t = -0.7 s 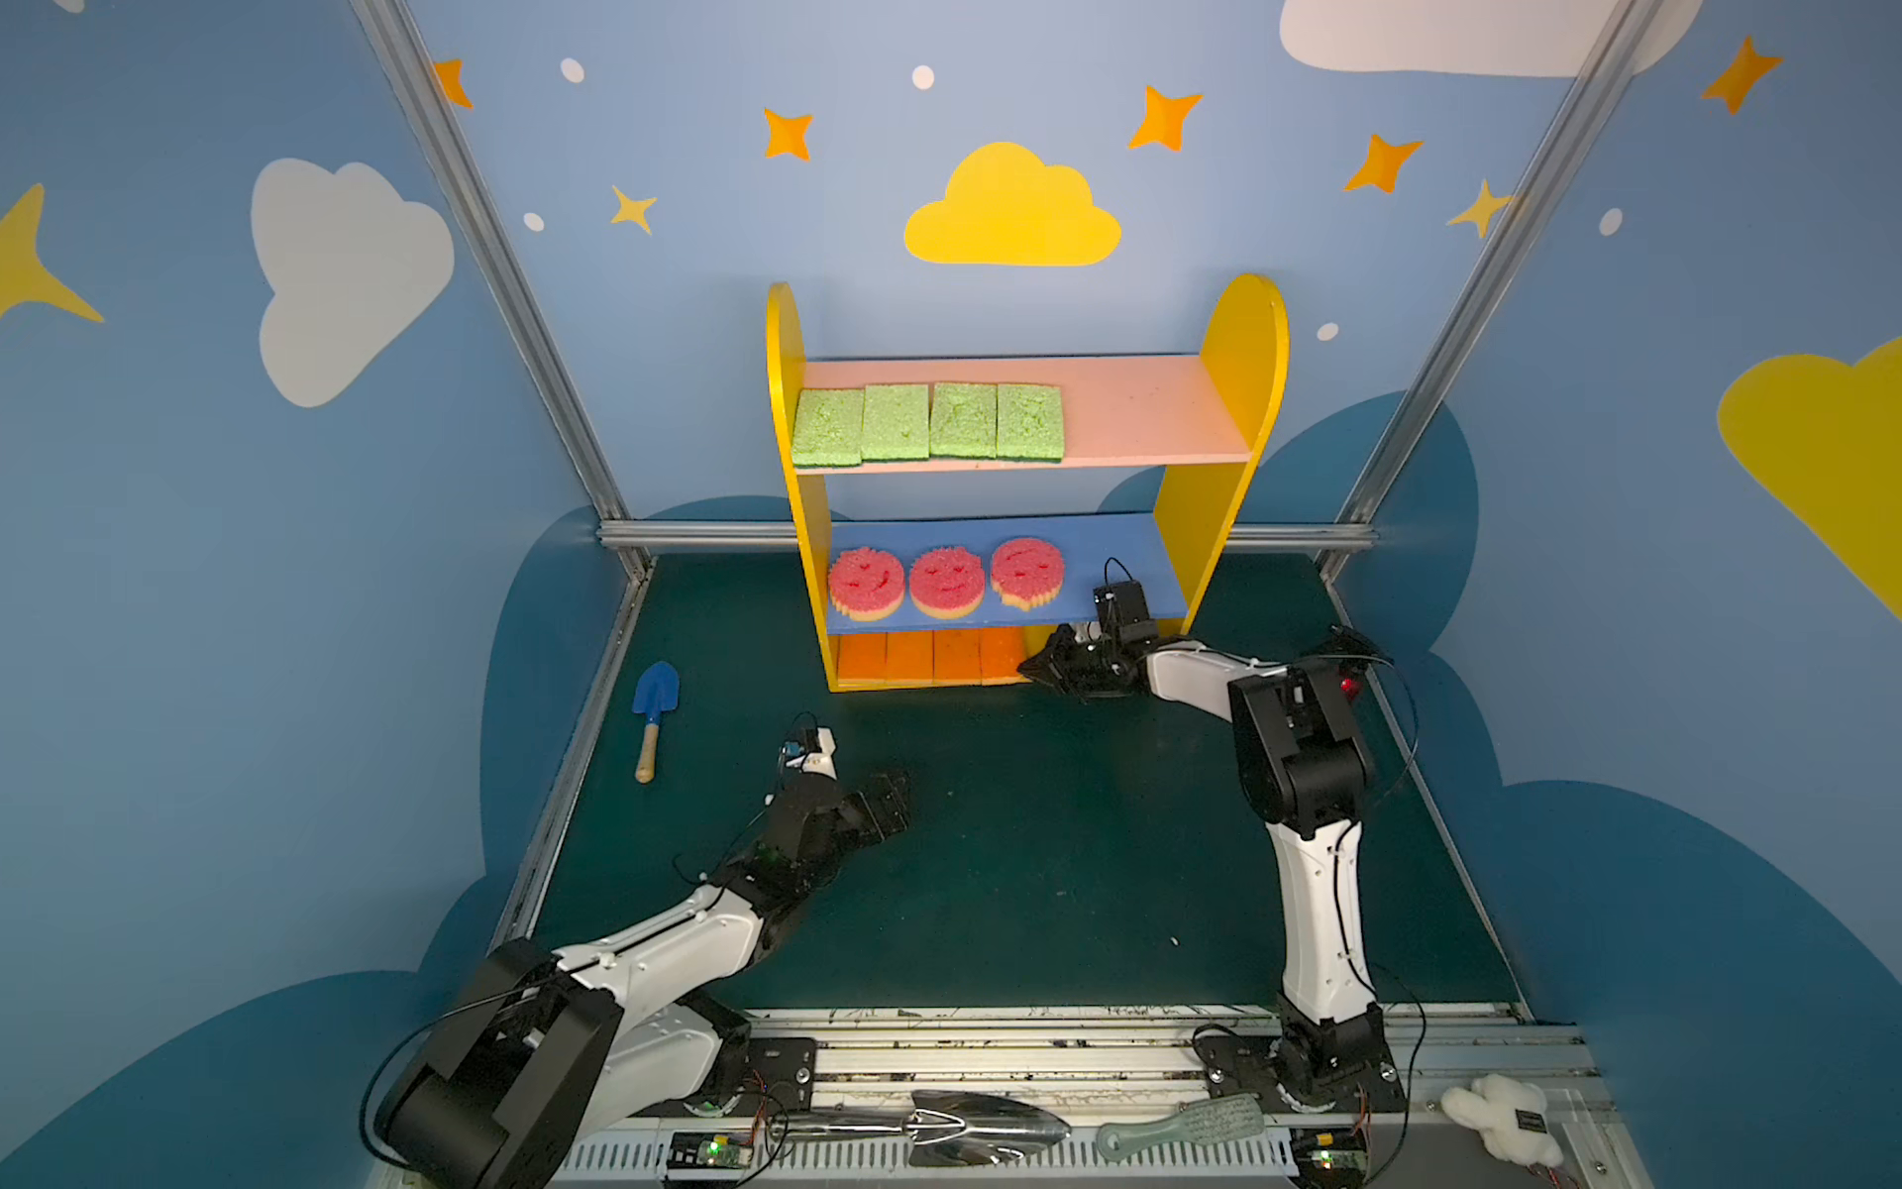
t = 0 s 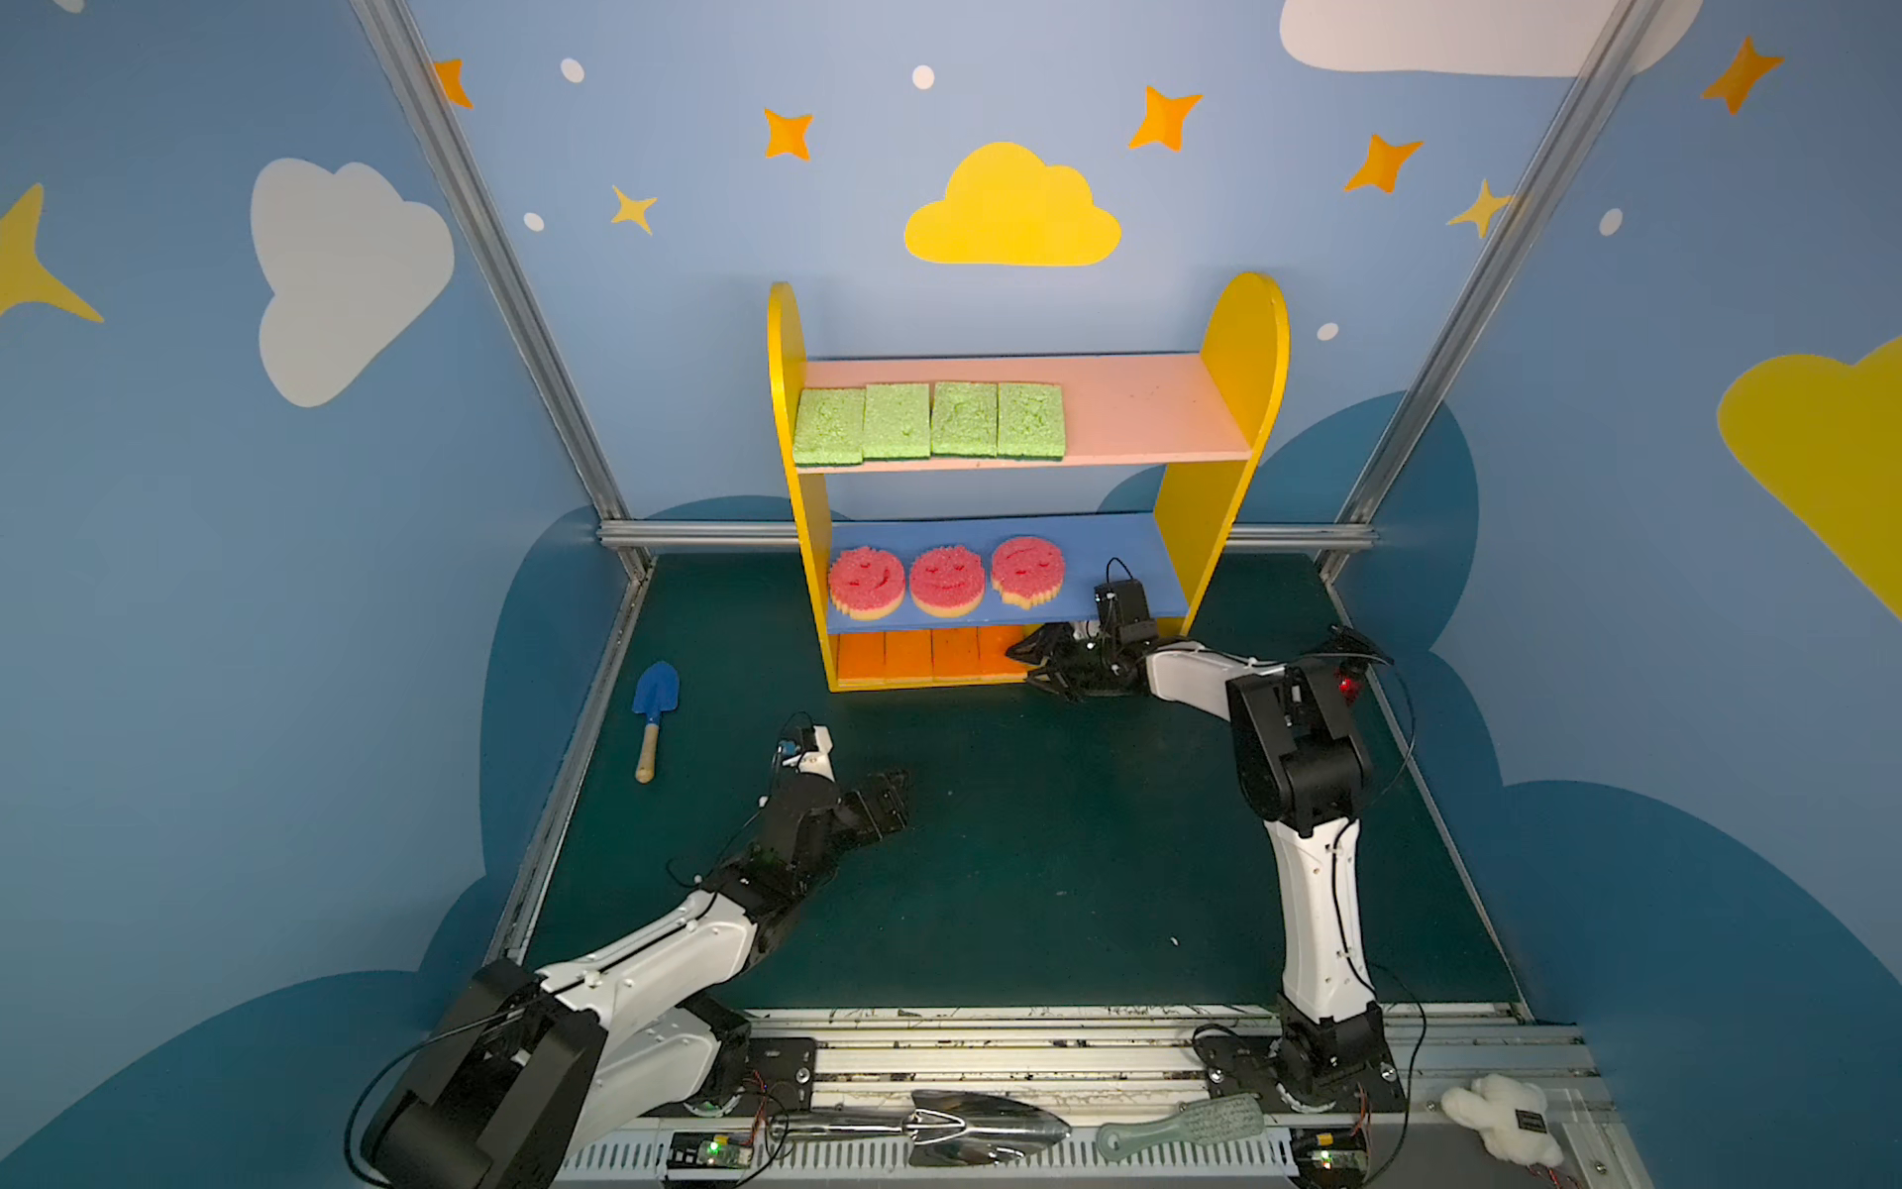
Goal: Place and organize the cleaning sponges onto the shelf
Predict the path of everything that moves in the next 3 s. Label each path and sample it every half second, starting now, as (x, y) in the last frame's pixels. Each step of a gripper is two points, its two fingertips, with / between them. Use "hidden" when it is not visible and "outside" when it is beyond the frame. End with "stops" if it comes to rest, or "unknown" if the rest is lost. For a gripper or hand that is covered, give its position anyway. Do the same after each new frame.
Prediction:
robot's left gripper: (846, 791)/(905, 773) (817, 775)/(881, 759) (779, 758)/(855, 747) (703, 746)/(778, 729) (703, 731)/(773, 717) (736, 756)/(806, 755) (729, 713)/(799, 712)
robot's right gripper: (1008, 654)/(1026, 676) (1038, 686)/(1062, 710) (1116, 715)/(1158, 723) (1232, 758)/(1300, 769) (1241, 738)/(1307, 753) (1222, 745)/(1287, 751) (1217, 710)/(1278, 715)

